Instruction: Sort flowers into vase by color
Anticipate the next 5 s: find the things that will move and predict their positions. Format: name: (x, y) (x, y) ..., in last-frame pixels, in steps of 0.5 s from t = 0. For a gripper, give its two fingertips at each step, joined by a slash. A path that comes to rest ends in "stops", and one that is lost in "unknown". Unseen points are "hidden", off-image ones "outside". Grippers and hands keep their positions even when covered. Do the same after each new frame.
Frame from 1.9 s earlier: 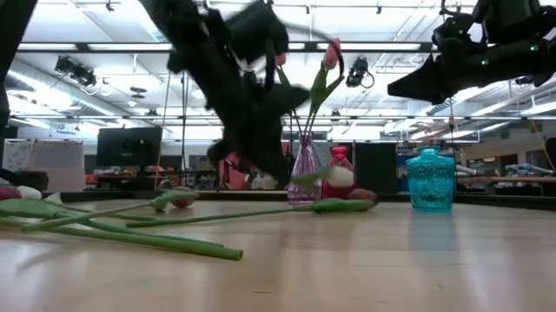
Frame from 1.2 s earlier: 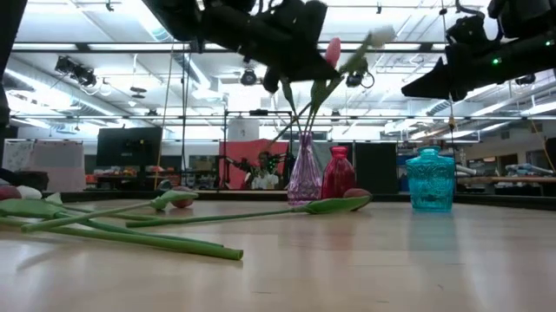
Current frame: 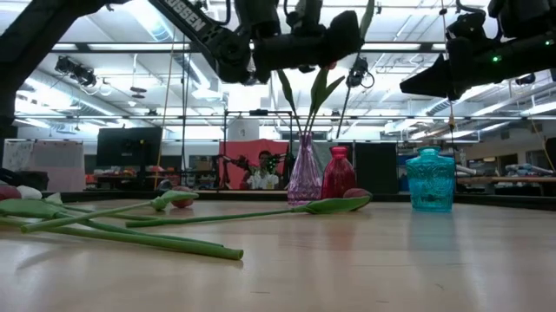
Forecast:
white tulip: (360, 50) (361, 74) (359, 92) (363, 111) stops
dark red tulip: (276, 211) (276, 211) (276, 211) (276, 211) (277, 211) (277, 211) (289, 200) (351, 145) (412, 90) (394, 36) (409, 47)
robot's left gripper: (362, 41)/(363, 41) (365, 62)/(366, 62) (362, 81)/(364, 80) (358, 100)/(368, 98) (333, 148)/(343, 144) (293, 189)/(305, 184) (283, 214)/(293, 213) (340, 178)/(341, 178) (403, 93)/(403, 93) (398, 15)/(398, 15) (426, 12)/(426, 12)
robot's right gripper: (400, 87)/(402, 90) (400, 89)/(402, 92) (400, 89)/(402, 92) (401, 92)/(402, 95) (401, 94)/(403, 97) (407, 84)/(408, 88) (415, 76)/(415, 81) (415, 71)/(415, 76) (438, 59)/(440, 64) stops

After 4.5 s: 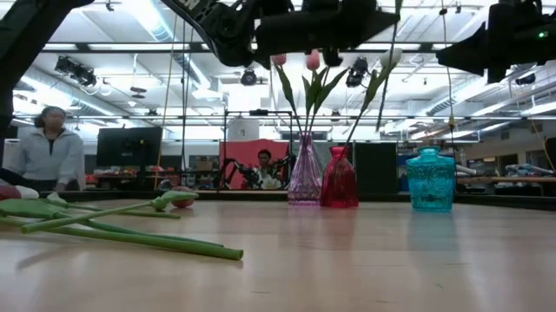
dark red tulip: (394, 36) (409, 47) (424, 58) (436, 74) (444, 95) (442, 101) (439, 106) (437, 110) (434, 114) stops
robot's left gripper: (398, 15)/(398, 15) (426, 12)/(426, 12) (425, 43)/(425, 43) (435, 84)/(441, 81) (441, 79)/(454, 75) (435, 91)/(441, 90) (375, 77)/(377, 75) (346, 93)/(347, 91) (319, 103)/(319, 101) (313, 105)/(313, 104) (312, 132)/(312, 131)
robot's right gripper: (436, 57)/(439, 63) (436, 58)/(439, 64) (436, 58)/(439, 64) (436, 59)/(439, 64) (436, 61)/(439, 66) (436, 65)/(439, 71) (445, 50)/(453, 55) outside (403, 26)/(401, 37) (447, 86)/(446, 95) (475, 177)/(483, 176)

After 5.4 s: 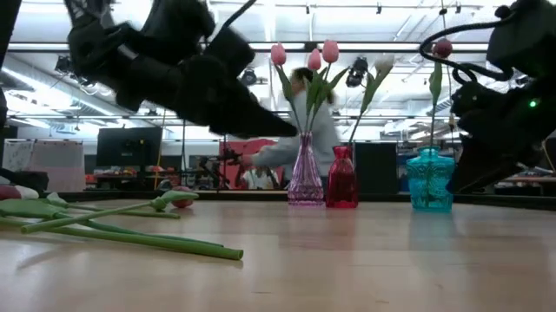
dark red tulip: (434, 114) (403, 126) (375, 146) (364, 188) (369, 191) (379, 191) (381, 191) (382, 191) (388, 176) (396, 157) (404, 139)
blue glass vase: (431, 180) (411, 180) (390, 181) (372, 188) (381, 189) (397, 189) (400, 189) (400, 189) (430, 189) (466, 188) (503, 188)
robot's left gripper: (295, 133)/(294, 132) (286, 138)/(286, 138) (286, 140)/(286, 140) (281, 153)/(281, 153) (275, 150)/(275, 149) (274, 150)/(273, 149) (274, 149)/(274, 149) (272, 155)/(272, 155) stops
robot's right gripper: (447, 190)/(463, 191) (421, 185)/(434, 184) (418, 204)/(429, 202) (407, 192)/(418, 189) (403, 162)/(420, 160) (387, 169)/(403, 172) (381, 183)/(395, 186) (380, 197)/(394, 197) (389, 199)/(389, 199) (393, 182)/(394, 182) (393, 151)/(394, 151)

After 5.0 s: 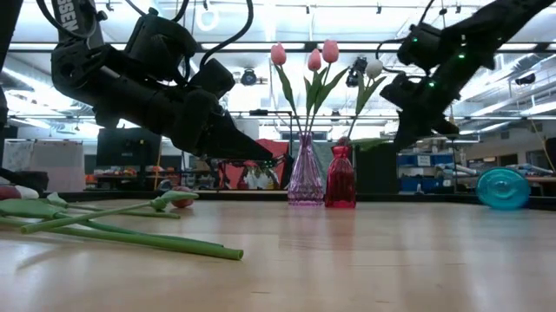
dark red tulip: (404, 139) (407, 185) (417, 207) stops
purple glass vase: (306, 174) (306, 174) (306, 174) (306, 174) (306, 174) (306, 174) (275, 173) (222, 172) stops
pink tulip: (293, 107) (293, 107) (293, 107) (293, 107) (294, 107) (295, 107) (263, 108) (214, 107) stops
pink tulip: (309, 111) (309, 111) (309, 111) (310, 111) (311, 111) (311, 111) (281, 113) (230, 112) stops
pink tulip: (318, 106) (318, 106) (318, 106) (318, 106) (319, 106) (319, 106) (288, 107) (238, 108) stops
robot's left gripper: (271, 157)/(271, 157) (270, 160)/(270, 160) (274, 153)/(276, 152) (288, 133)/(300, 128) (304, 147)/(319, 142) (308, 147)/(314, 146) (277, 149)/(283, 148) (227, 149)/(233, 148) (219, 156)/(231, 154) (212, 138)/(222, 134) (291, 130)/(300, 130)
robot's right gripper: (393, 151)/(394, 151) (407, 164)/(413, 169) (389, 154)/(397, 158) (390, 154)/(398, 158) (384, 147)/(391, 152) stops

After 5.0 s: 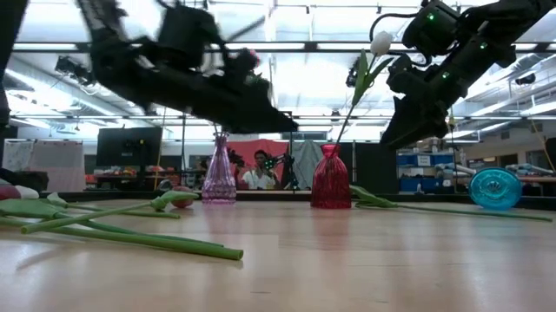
white tulip: (354, 106) (355, 106) (356, 106) (352, 106) (336, 111) (317, 117) stops
red glass vase: (331, 179) (332, 179) (334, 179) (329, 178) (308, 178) (294, 179) stops
robot's left gripper: (291, 130)/(300, 130) (318, 149)/(337, 147) (320, 140)/(340, 137) (331, 154)/(347, 153) (308, 163)/(318, 163) (292, 166)/(307, 168) (284, 152)/(305, 153) (276, 123)/(291, 120) (259, 119)/(270, 116) stops
robot's right gripper: (382, 145)/(388, 151) (396, 146)/(402, 152) (390, 140)/(395, 147) (388, 138)/(394, 146) (388, 139)/(394, 146) (391, 141)/(397, 148) (407, 143)/(413, 148) (476, 164)/(461, 159) (514, 178)/(478, 171) (529, 187)/(484, 184) (511, 189)/(486, 187)

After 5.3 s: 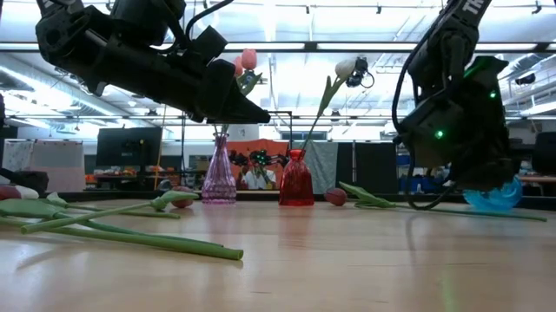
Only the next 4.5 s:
robot's right gripper: (500, 186)/(494, 186) (460, 166)/(459, 166) (510, 164)/(467, 165) (524, 188)/(487, 186) (506, 194)/(491, 193) (479, 173)/(479, 173) (479, 148)/(465, 147) (511, 170)/(479, 172) (517, 162)/(494, 162) (521, 168)/(476, 167)

